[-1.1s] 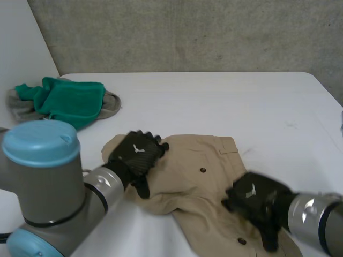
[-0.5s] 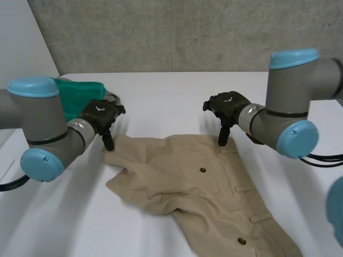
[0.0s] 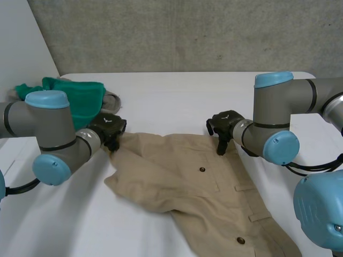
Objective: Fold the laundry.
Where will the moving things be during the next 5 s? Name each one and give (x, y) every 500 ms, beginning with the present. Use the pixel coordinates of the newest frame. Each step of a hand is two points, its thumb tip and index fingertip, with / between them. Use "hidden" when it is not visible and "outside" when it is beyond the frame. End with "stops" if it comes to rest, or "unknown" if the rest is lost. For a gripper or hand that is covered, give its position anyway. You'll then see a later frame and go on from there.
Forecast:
khaki shorts: (203, 193) (189, 139) (179, 79) (186, 106) (187, 124) (187, 119) (186, 158) (184, 171) (180, 175) (178, 173) (177, 172)
left robot hand: (114, 149)/(122, 135) (114, 128)/(121, 113) outside (119, 126)/(130, 103) (122, 155)/(133, 132) (121, 152)/(131, 134) (114, 219)/(140, 176) (128, 193)/(151, 156) (146, 140)/(161, 119) (127, 139)/(140, 119) (109, 149)/(123, 116)
right robot hand: (220, 153)/(211, 133) (230, 98)/(222, 85) (244, 53)/(237, 44) (242, 134)/(233, 116) (237, 170)/(227, 144) (235, 153)/(228, 138) (264, 193)/(244, 173) (270, 209)/(247, 186) (268, 214)/(246, 191) (266, 212)/(245, 189) (263, 206)/(244, 183)

